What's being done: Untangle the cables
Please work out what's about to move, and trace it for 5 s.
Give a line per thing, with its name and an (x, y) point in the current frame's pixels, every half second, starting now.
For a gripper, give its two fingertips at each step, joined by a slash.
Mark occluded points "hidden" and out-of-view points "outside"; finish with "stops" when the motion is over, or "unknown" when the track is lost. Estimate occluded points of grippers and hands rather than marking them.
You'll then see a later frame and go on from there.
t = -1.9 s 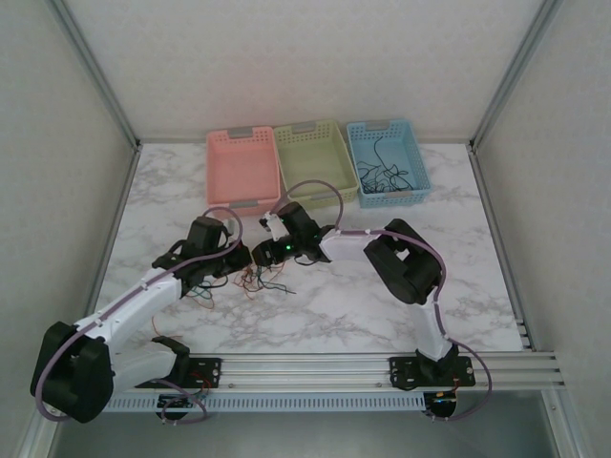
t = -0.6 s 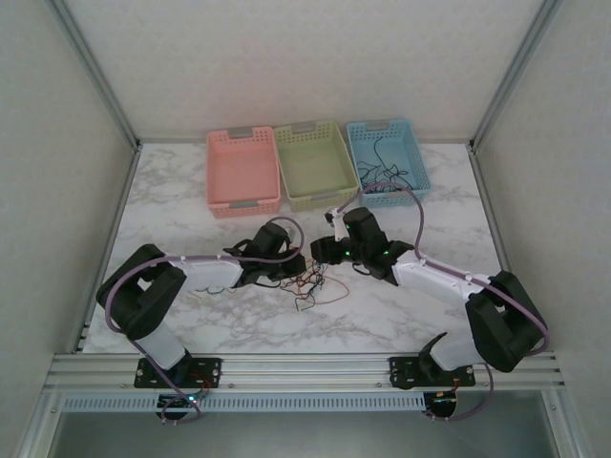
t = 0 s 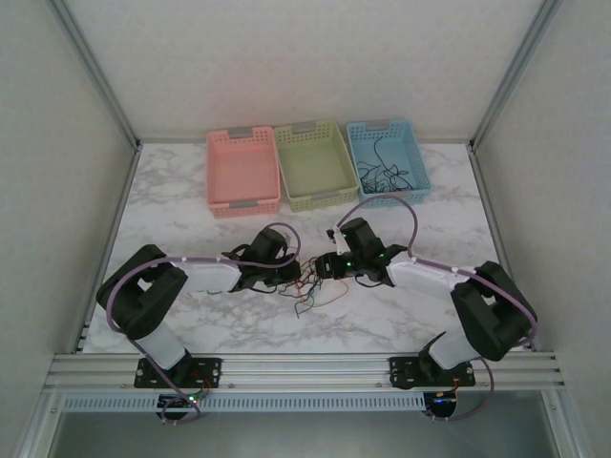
red cable: (307, 281) (307, 279) (306, 277) (301, 273) (278, 263) (255, 253) (217, 236) (118, 233) (158, 190) (221, 144) (246, 124)
red cable: (272, 280) (272, 278) (272, 277) (272, 275) (274, 271) (276, 266) (279, 266) (284, 264) stops
short green cable: (308, 285) (309, 283) (309, 281) (314, 278) (335, 274) (356, 270) (364, 268) stops
black cable: (303, 281) (303, 279) (303, 278) (307, 276) (330, 270) (353, 264) stops
black cable: (305, 291) (306, 290) (307, 288) (313, 286) (338, 281) (364, 276) (373, 273) (363, 271) stops
robot's left gripper: (300, 266)/(301, 266) (299, 269)/(299, 268) (299, 268)/(299, 268) (289, 261)/(289, 261) (243, 246)/(243, 246) (169, 226)/(169, 226) (142, 217)/(142, 217) (44, 173)/(44, 173) (135, 139)/(135, 139) (171, 73)/(171, 73) (234, 23)/(234, 23)
robot's right gripper: (316, 259)/(327, 258) (312, 263)/(321, 262) (311, 260)/(313, 260) (318, 252)/(318, 252) (342, 245)/(342, 245) (371, 246)/(371, 246) (379, 248)/(379, 248) stops

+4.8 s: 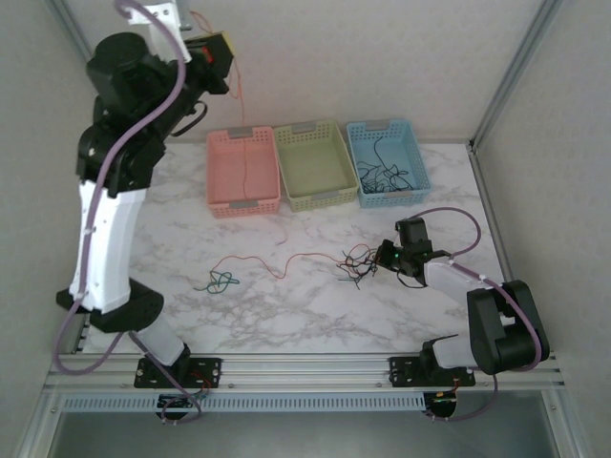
red cable: (243, 124) (250, 124) (256, 124) (250, 140) (241, 161) (234, 174) (232, 176) stops
red cable: (284, 262) (284, 262) (284, 262) (284, 262) (284, 262) (284, 262) (284, 262) (284, 262) (284, 262) (284, 262) (280, 240)
robot's left gripper: (216, 28)/(216, 28) outside outside outside (228, 57)/(228, 57) (224, 146)/(231, 143) (203, 127)/(220, 119) (244, 199)/(261, 193) (247, 255)/(270, 250) (267, 260)/(277, 257) (226, 190)/(226, 190)

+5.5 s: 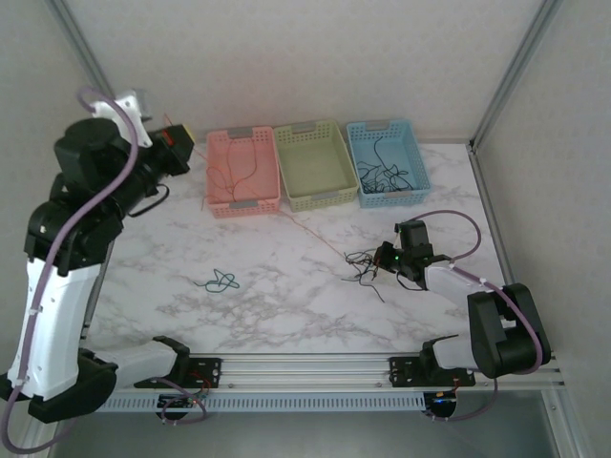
red cable: (263, 198) (239, 160) (216, 122) (206, 131) (220, 146) (234, 164) (238, 173) (242, 171) stops
robot's left gripper: (177, 121)/(177, 121) (136, 64)/(136, 64) (148, 49)/(149, 49) (158, 41)/(159, 41) (203, 70)/(203, 70) (228, 143)/(228, 143) (235, 158)/(246, 154) (220, 158)/(238, 149) (200, 261)/(218, 248) (200, 289)/(217, 274) (199, 290)/(218, 276)

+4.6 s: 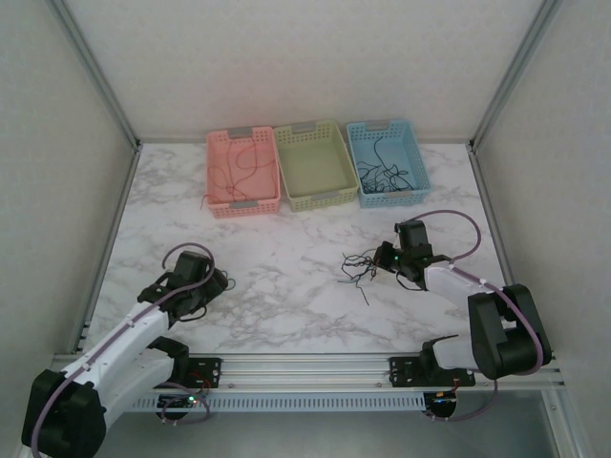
looped green cable: (220, 281) (220, 281) (221, 283) (224, 284) (238, 266) (279, 187) (311, 167) (326, 159) stops
short green cable: (361, 268) (361, 268) (360, 269) (360, 269) (360, 269) (360, 269) (360, 269) (358, 270) (339, 272) (315, 274) (305, 274)
black cable: (356, 264) (356, 264) (356, 264) (355, 264) (355, 264) (355, 264) (355, 264) (353, 266) (333, 270) (308, 276) (298, 277)
black cable: (363, 275) (363, 275) (362, 275) (361, 276) (361, 276) (361, 276) (361, 276) (358, 277) (337, 281) (312, 286) (301, 288)
robot's left gripper: (200, 289)/(217, 275) (200, 288)/(219, 274) (216, 284)/(235, 274) (227, 282)/(238, 278) (239, 251)/(239, 251) (284, 166)/(284, 166) (299, 147)/(317, 142) (293, 166)/(312, 162) (273, 266)/(291, 264) (260, 269)/(279, 266) (268, 276)/(287, 271)
robot's right gripper: (381, 247)/(381, 247) (381, 248)/(381, 248) (380, 248)/(380, 248) (380, 248)/(380, 248) (380, 248)/(380, 248) (380, 248)/(380, 248) (380, 248)/(380, 248) (379, 248)/(379, 248) (336, 248)/(336, 248) (311, 243)/(311, 243) (313, 246)/(313, 246)

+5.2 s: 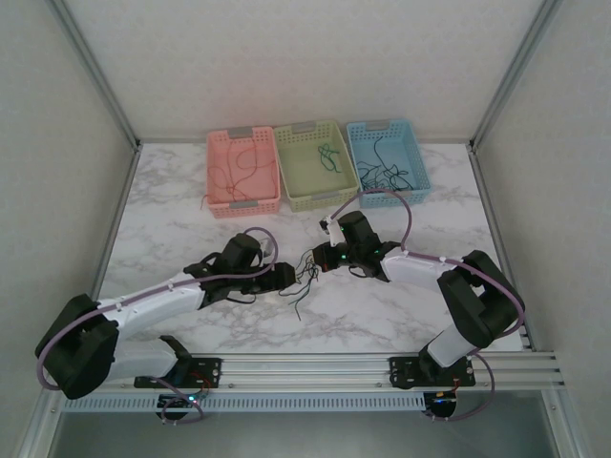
short green cable: (305, 274) (305, 274) (305, 274) (305, 270) (309, 257) (323, 250) (337, 244) (320, 180) (312, 176) (310, 179) (308, 181)
black cable: (298, 277) (299, 276) (299, 275) (296, 273) (271, 260) (257, 254) (243, 248) (228, 244) (222, 247) (227, 251) (234, 255)
black cable: (301, 287) (301, 287) (301, 287) (303, 283) (289, 271) stops
robot's left gripper: (277, 275)/(295, 271) (289, 275)/(306, 271) (295, 273)/(304, 271) (290, 268)/(290, 268) (251, 262)/(251, 262) (229, 263)/(229, 263) (227, 251)/(227, 251) (216, 247)/(216, 247) (209, 252)/(209, 252) (209, 253)/(209, 253) (223, 257)/(223, 257)
robot's right gripper: (313, 246)/(313, 246) (313, 246)/(313, 246) (313, 245)/(313, 245) (316, 244)/(316, 244) (330, 234)/(330, 234) (349, 232)/(349, 232) (357, 224)/(357, 224) (345, 153)/(345, 153) (324, 144)/(334, 148) (322, 157)/(334, 160) (265, 226)/(274, 219)

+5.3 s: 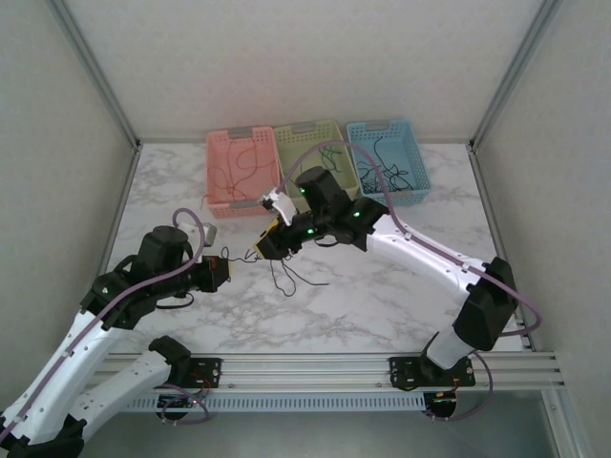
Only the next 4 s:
black cable: (239, 258) (240, 259) (241, 258) (249, 250) (259, 240) (287, 216) (338, 186) (373, 172) (378, 177)
robot's left gripper: (227, 259)/(227, 259) (228, 259)/(228, 259) (228, 259)/(228, 259) (229, 254)/(230, 254) (230, 254)/(230, 254) (217, 255)/(238, 256) stops
robot's right gripper: (251, 238)/(260, 228) (248, 246)/(255, 238) (252, 240)/(252, 240) (270, 219)/(270, 219) (283, 214)/(283, 214) (300, 203)/(300, 203) (391, 168)/(391, 168) (411, 156)/(411, 156) (406, 146)/(415, 156)

